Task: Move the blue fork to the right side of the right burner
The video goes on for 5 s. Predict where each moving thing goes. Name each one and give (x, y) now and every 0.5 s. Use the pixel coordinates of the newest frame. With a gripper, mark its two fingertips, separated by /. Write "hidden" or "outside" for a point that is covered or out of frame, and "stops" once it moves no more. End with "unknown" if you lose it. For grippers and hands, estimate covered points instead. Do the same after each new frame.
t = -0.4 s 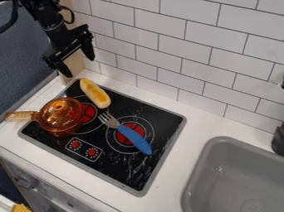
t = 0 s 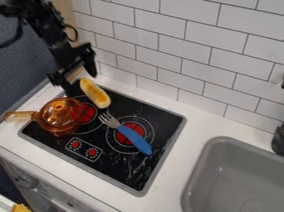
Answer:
blue-handled fork: (127, 133) (127, 133) (127, 133) (127, 133) (128, 133) (131, 129) (125, 117) (130, 105) (133, 122) (137, 143) (145, 150)
black robot gripper: (72, 94)/(95, 76) (92, 109)/(117, 94) (112, 125)/(139, 112) (128, 138)/(156, 128) (125, 140)/(150, 132) (129, 138)/(143, 132) (119, 126)/(136, 122) (120, 114)/(139, 114) (122, 129)/(139, 133) (124, 149)/(141, 155) (130, 157)/(147, 162)

